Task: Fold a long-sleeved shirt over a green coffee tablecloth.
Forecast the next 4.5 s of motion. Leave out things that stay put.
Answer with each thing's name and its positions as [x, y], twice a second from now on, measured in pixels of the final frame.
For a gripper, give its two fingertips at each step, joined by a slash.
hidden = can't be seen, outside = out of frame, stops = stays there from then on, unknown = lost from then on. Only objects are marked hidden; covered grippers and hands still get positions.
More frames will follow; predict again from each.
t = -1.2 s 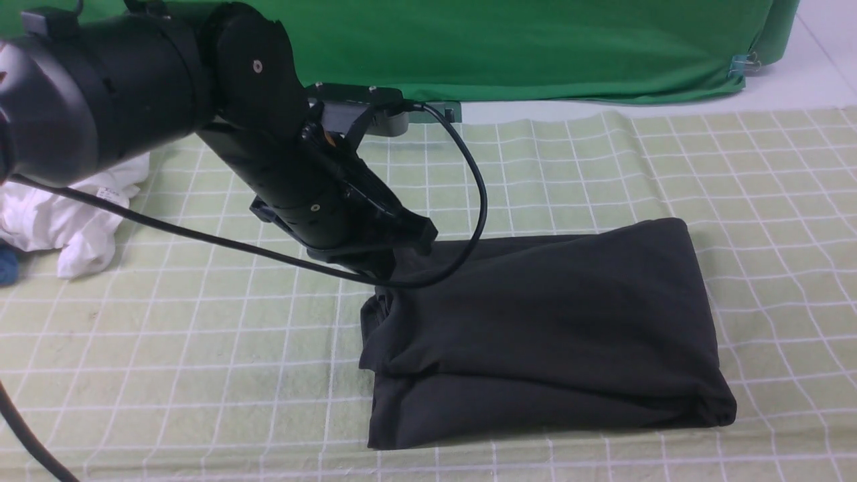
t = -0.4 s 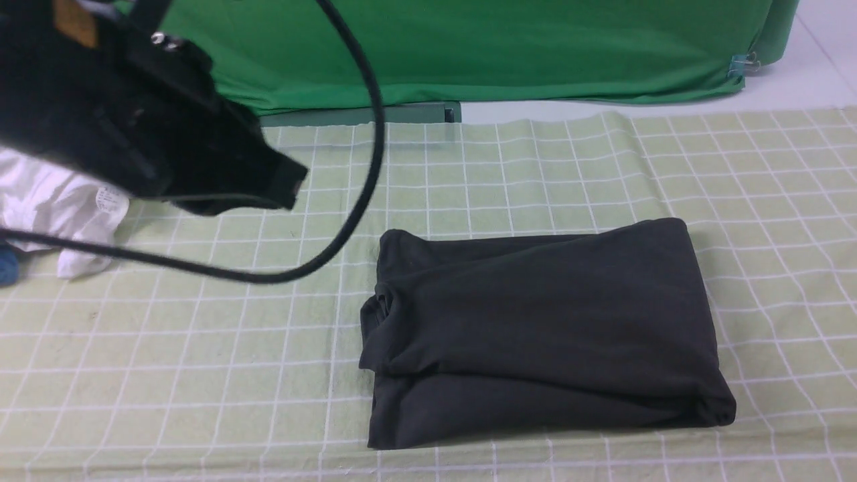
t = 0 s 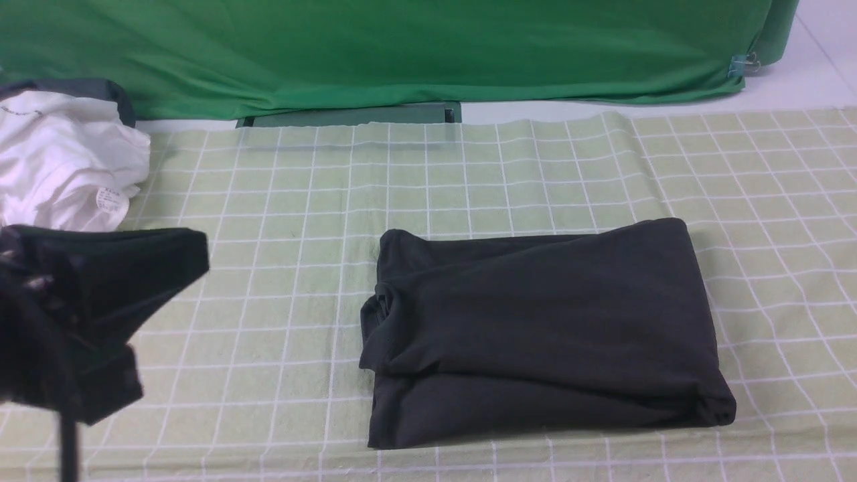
robot's left gripper: [192, 253]/[194, 254] [108, 288]/[110, 290] [87, 282]/[90, 283] outside [40, 406]/[43, 406] [59, 408]/[61, 408] [66, 409]/[69, 409] stops

